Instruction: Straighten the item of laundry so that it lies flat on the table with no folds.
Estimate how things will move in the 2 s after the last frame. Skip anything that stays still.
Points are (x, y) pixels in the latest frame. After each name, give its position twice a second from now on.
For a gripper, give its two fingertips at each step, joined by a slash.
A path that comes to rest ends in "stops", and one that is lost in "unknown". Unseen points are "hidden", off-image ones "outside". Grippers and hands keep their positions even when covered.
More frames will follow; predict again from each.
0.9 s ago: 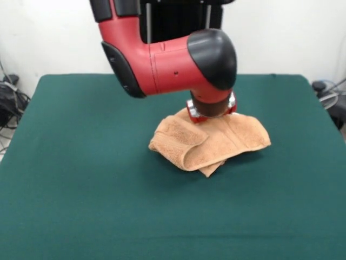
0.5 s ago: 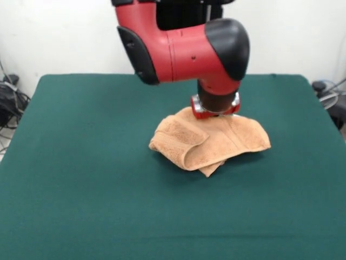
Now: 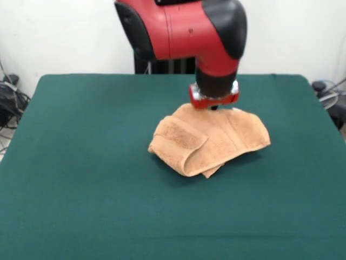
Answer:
gripper: (211, 117)/(211, 117) (212, 86)/(212, 86) (216, 77)/(216, 77) (207, 107)/(207, 107) (186, 146)/(186, 146)

